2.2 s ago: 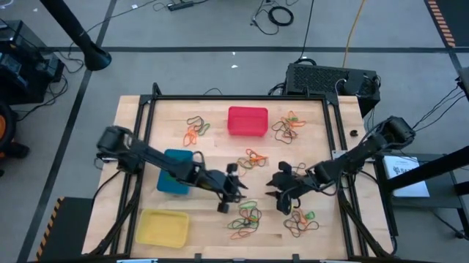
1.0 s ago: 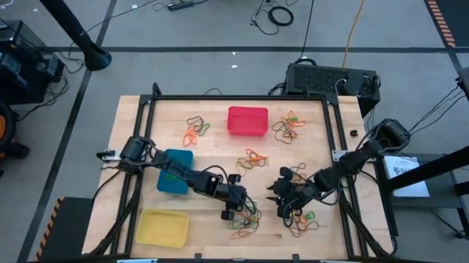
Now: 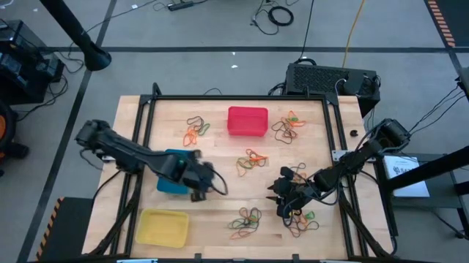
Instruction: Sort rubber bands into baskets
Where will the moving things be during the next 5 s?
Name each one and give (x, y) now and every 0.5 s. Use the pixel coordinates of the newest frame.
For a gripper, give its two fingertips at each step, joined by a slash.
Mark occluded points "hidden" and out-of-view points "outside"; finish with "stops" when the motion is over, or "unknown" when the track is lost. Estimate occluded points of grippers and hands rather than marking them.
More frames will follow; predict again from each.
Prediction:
robot's left gripper: (206, 175)/(206, 175) (177, 161)/(178, 161) (171, 164)/(172, 165) (173, 161)/(176, 167) (225, 176)/(226, 183) (251, 186)/(249, 193) (253, 187)/(251, 193) (253, 187)/(251, 194) (254, 187)/(252, 194) (268, 199)/(265, 206) (273, 197)/(271, 204)
robot's right gripper: (267, 197)/(268, 189) (267, 197)/(268, 189) (267, 197)/(268, 189) (267, 200)/(268, 192) (284, 210)/(284, 202) (304, 197)/(306, 190) (300, 191)/(302, 184) (308, 186)/(308, 186) (317, 191)/(317, 191) (273, 200)/(273, 200) (273, 201)/(273, 201)

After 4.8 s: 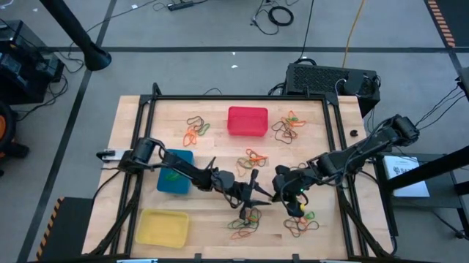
green rubber band: (273, 200) (272, 200) (270, 195) hidden (179, 183) stops
robot's left gripper: (273, 198)/(271, 205) (272, 200)/(271, 202) (264, 194)/(264, 194) (203, 167)/(203, 167) (176, 166)/(177, 168) (177, 166)/(180, 171) (227, 175)/(227, 181) (244, 189)/(243, 194) (249, 195)/(247, 200) (258, 207)/(255, 212) (274, 213)/(272, 218)
robot's right gripper: (273, 200)/(273, 200) (273, 201)/(273, 201) (273, 197)/(272, 192) (276, 191)/(275, 182) (279, 191)/(278, 183) (286, 203)/(284, 194) (302, 221)/(301, 213) (311, 219)/(309, 210) (310, 218)/(308, 210) (315, 218)/(314, 218) (294, 219)/(294, 219)

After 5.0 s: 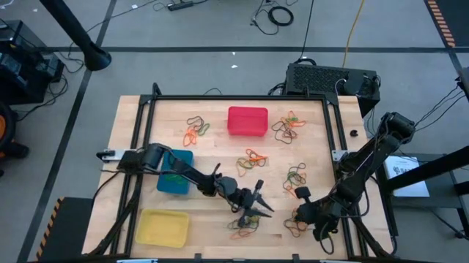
green rubber band: hidden (282, 216) (278, 213) (278, 213) hidden hidden hidden hidden hidden hidden (177, 167)
robot's left gripper: (274, 213)/(272, 218) (282, 210)/(280, 216) (281, 212)/(279, 218) (281, 211)/(279, 215) (280, 212)/(280, 212) (251, 188)/(251, 188) (189, 162)/(189, 162) (180, 165)/(180, 166) (175, 163)/(177, 168) (232, 188)/(232, 193) (254, 212)/(253, 218)
robot's right gripper: (294, 219)/(294, 219) (281, 215)/(281, 215) (279, 211)/(279, 211) (279, 211)/(279, 211) (280, 212)/(279, 210) (282, 210)/(280, 201) stops

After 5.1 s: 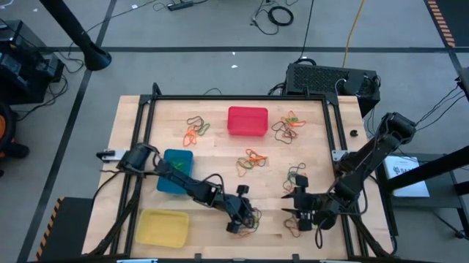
green rubber band: (251, 218) (251, 218) (251, 218) (251, 218) (251, 218) (250, 211) (245, 204) hidden hidden (177, 180) (176, 178)
orange rubber band: hidden hidden hidden hidden hidden (244, 213) (241, 210) (232, 207) stops
robot's left gripper: (255, 213)/(254, 218) (255, 216)/(253, 221) (255, 215)/(253, 221) (255, 215)/(253, 221) (254, 216)/(254, 218) (254, 212)/(254, 212) (245, 196)/(245, 197) (219, 181)/(219, 182) (180, 161)/(180, 161) (175, 160)/(175, 161) (180, 153)/(181, 159)
robot's right gripper: (282, 208)/(282, 198) (283, 209)/(283, 199) (283, 209)/(283, 199) (283, 209)/(283, 199) (283, 209)/(283, 199) (283, 209)/(283, 199) (284, 209)/(283, 199) (284, 209)/(283, 199) (282, 206)/(281, 196) (282, 206)/(281, 196) (283, 175)/(284, 166)

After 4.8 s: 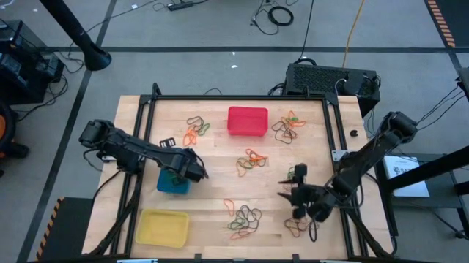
robot's left gripper: (173, 157)/(175, 162) (204, 147)/(206, 154) (223, 169)/(222, 176) (226, 174)/(225, 181) stops
robot's right gripper: (278, 191)/(279, 181) (291, 145)/(295, 137) (290, 121)/(296, 116) (292, 121)/(298, 117) (292, 118)/(297, 114) (290, 119)/(293, 117) (291, 120)/(293, 118) (292, 118)/(294, 116) (292, 120)/(294, 118) (293, 118)/(293, 118) (295, 103)/(295, 103)

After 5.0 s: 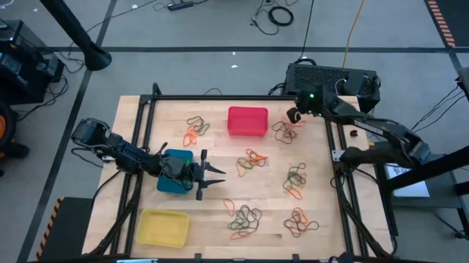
green rubber band: hidden hidden hidden (278, 141) (273, 186) (269, 196) (272, 202) (272, 200) (270, 198) stops
robot's left gripper: (226, 174)/(225, 181) (226, 174)/(225, 181) (226, 174)/(225, 181) (229, 176)/(228, 183) (254, 181)/(253, 188) (269, 186)/(268, 194) (267, 189)/(265, 198) (266, 191)/(264, 199) (268, 190)/(265, 198) stops
robot's right gripper: (295, 103)/(295, 103) (297, 103)/(297, 103) (295, 105)/(295, 105) (275, 140)/(275, 140) (271, 185)/(271, 185) (270, 197)/(270, 197) (270, 197)/(270, 197) (272, 198)/(272, 198) (271, 198)/(271, 198) (269, 195)/(269, 195) (268, 194)/(268, 194)

